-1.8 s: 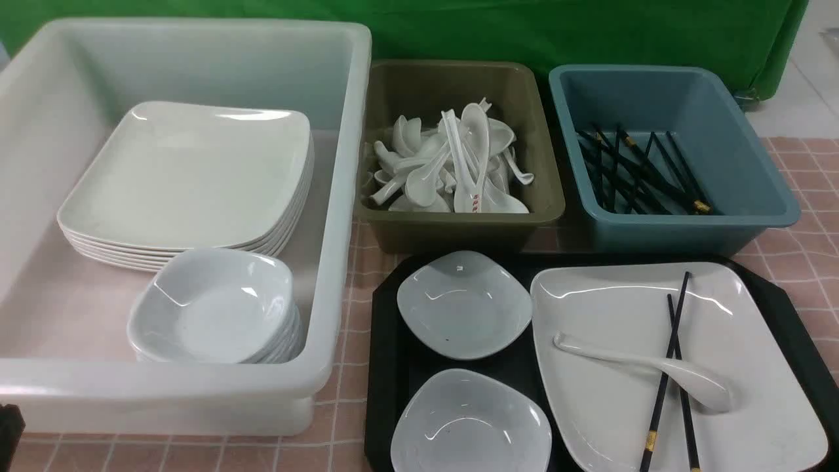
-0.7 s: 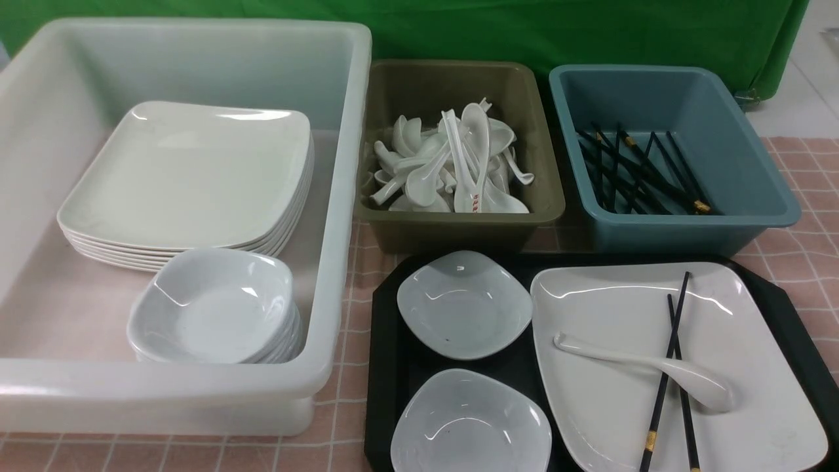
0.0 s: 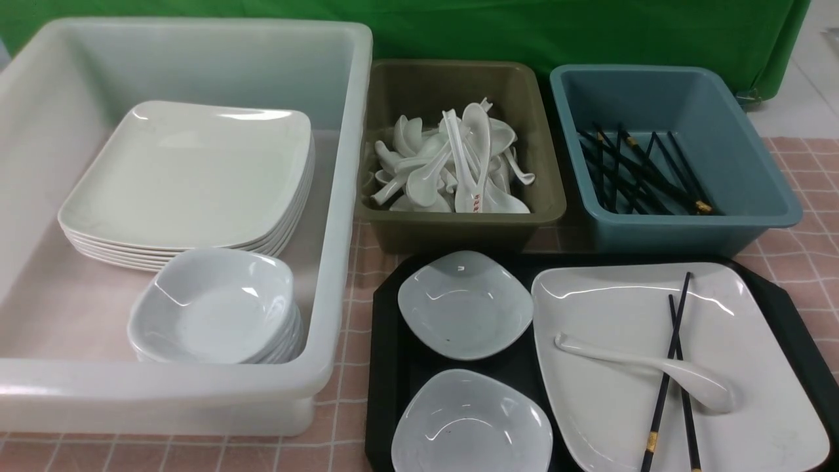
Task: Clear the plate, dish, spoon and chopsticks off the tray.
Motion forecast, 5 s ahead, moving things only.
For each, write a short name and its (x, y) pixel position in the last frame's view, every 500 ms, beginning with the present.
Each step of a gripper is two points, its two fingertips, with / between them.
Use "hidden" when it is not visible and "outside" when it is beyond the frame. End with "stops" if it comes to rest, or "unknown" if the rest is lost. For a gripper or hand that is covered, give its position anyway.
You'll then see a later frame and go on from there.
white ceramic spoon: (650, 371) (650, 371) (650, 371) (650, 371) (613, 320) (550, 235) (487, 151) (470, 144) (465, 157) stops
black chopstick with gold band: (665, 376) (665, 376) (665, 376) (665, 376) (660, 373) (651, 367) (643, 360) (641, 359) (641, 359) (641, 359) (639, 370)
black chopstick with gold band: (683, 388) (683, 388) (683, 388) (683, 388) (675, 390) (662, 393) (649, 395) stops
robot's left gripper: outside (242, 281)/(242, 281) (466, 320)/(466, 320) (506, 275)/(507, 275) (510, 255)/(511, 256) (395, 160)/(396, 161) (332, 181)/(333, 181) (322, 199)/(323, 199) (389, 255)/(390, 256) (430, 347)/(431, 348) (431, 345)/(432, 345)
robot's right gripper: outside (827, 428)/(831, 425) (684, 335)/(703, 319) (606, 369)/(640, 338) (616, 359)/(624, 351) (553, 127)/(566, 121) (473, 65)/(496, 60) (547, 65)/(560, 61) (747, 245)/(756, 244) (611, 372)/(675, 367) (627, 412)/(636, 411)

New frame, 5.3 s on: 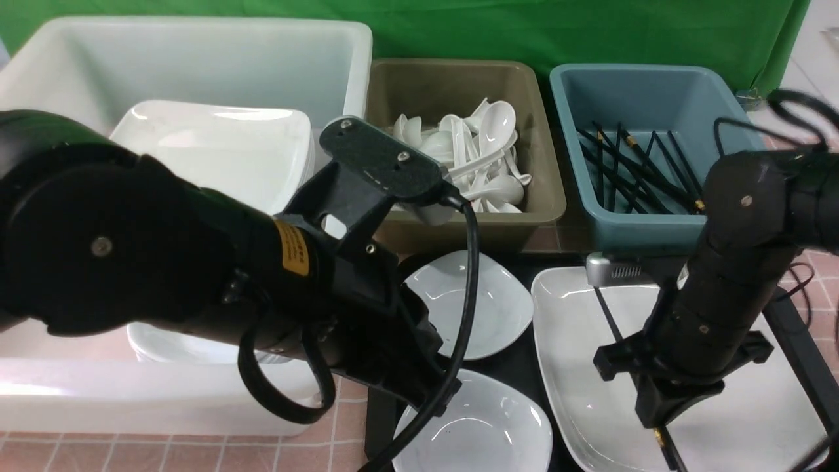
black chopstick with gold band: (637, 380) (647, 297) (652, 213) (654, 149) (647, 164) (640, 167) (629, 169) stops
black chopstick with gold band: (646, 391) (657, 317) (655, 224) (653, 154) (646, 168) stops
small white dish: (472, 427) (472, 427) (472, 427) (472, 427) (472, 427) (472, 427) (472, 427) (472, 427) (472, 427) (472, 427) (473, 404)
robot's left gripper: (432, 343)/(433, 344) (444, 317)/(445, 318) (473, 242)/(475, 242) (483, 235)/(484, 236) (543, 153)/(545, 154) (539, 171)/(540, 172) (535, 178)/(536, 178) (521, 209)/(522, 209) (473, 363)/(474, 363) (433, 362)/(461, 388) (432, 384)/(470, 417)
robot's right gripper: (642, 418)/(652, 417) (649, 388)/(659, 387) (627, 183)/(634, 187) (646, 161)/(649, 169) (638, 173)/(640, 181) (647, 156)/(651, 169) (652, 138)/(660, 172) (762, 21)/(764, 22) (766, 272)/(769, 271) (762, 464)/(764, 461) (757, 448)/(759, 444)

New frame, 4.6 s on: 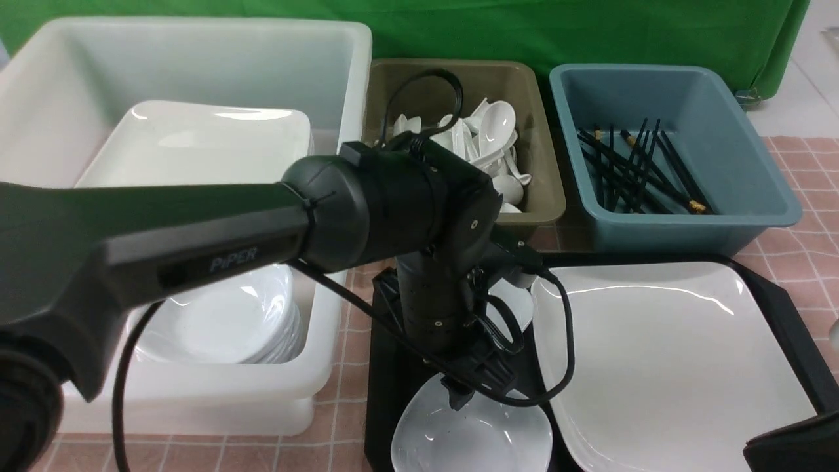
small white dish: (472, 427) (473, 399) (474, 370) (422, 343) (289, 318) (211, 302) stops
small white dish: (464, 304) (464, 304) (464, 304) (464, 304) (464, 304) (464, 304) (464, 304) (461, 302) (430, 293) (302, 276) (173, 260)
robot's left gripper: (431, 361)/(467, 395) (439, 391)/(468, 416) (455, 378)/(459, 381) (291, 186)/(293, 187) (131, 252)/(133, 252) (79, 200)/(124, 203) (465, 283)/(467, 286) (464, 328)/(495, 378) (480, 336)/(490, 346) (467, 202)/(469, 204) (233, 227)/(235, 228)
robot's right gripper: (760, 460)/(762, 457) (755, 444)/(758, 441) (755, 437)/(757, 434) (669, 306)/(670, 302) (502, 309)/(504, 305) (611, 286)/(613, 282) outside (831, 388)/(834, 385) (810, 382)/(813, 380) (765, 313)/(767, 310) (576, 275)/(577, 272)

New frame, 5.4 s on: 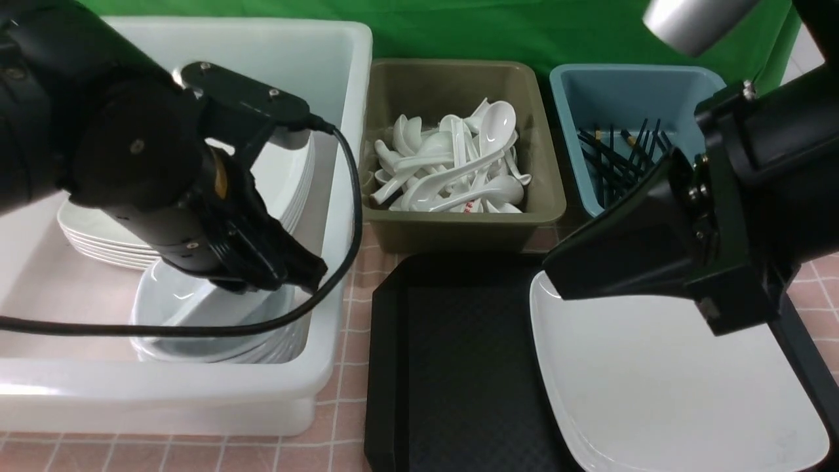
large white square plate: (675, 370) (675, 370) (675, 370) (675, 370) (681, 376) (640, 333) (576, 254) (506, 161) (253, 46) (173, 54) (180, 109)
robot's left gripper: (249, 264)/(261, 269) (257, 146)/(328, 162) (542, 260)/(548, 261) (526, 286)/(573, 302) (556, 287)/(567, 290) (581, 213)/(583, 214) (580, 107)/(584, 109) (490, 6)/(493, 7) outside outside (27, 108)/(29, 106)
robot's right gripper: (559, 270)/(560, 266) (705, 230)/(708, 227) outside outside outside outside outside outside (670, 149)/(672, 146) (509, 149)/(512, 146) (494, 122)/(497, 119)

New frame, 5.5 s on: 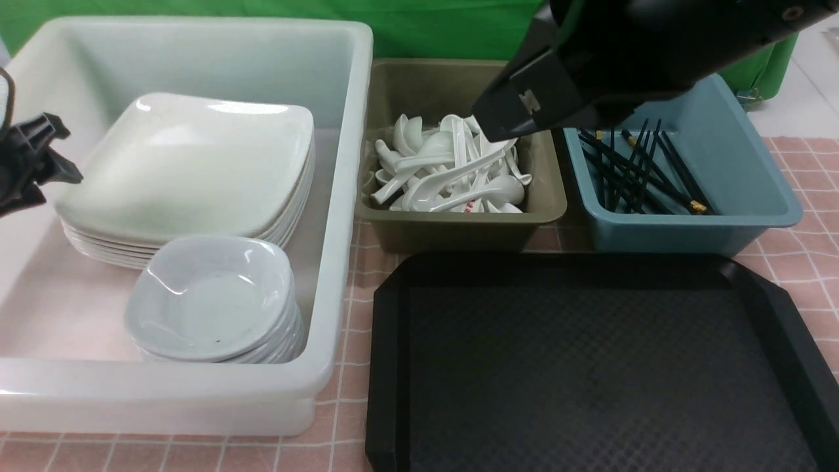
robot's left gripper: (51, 191)/(79, 171) (40, 78)/(55, 74) outside outside outside outside (11, 417)/(13, 417) (8, 413)/(10, 413) stops
robot's right gripper: (484, 113)/(487, 111) (620, 29)/(624, 27) outside outside outside outside outside outside outside outside outside

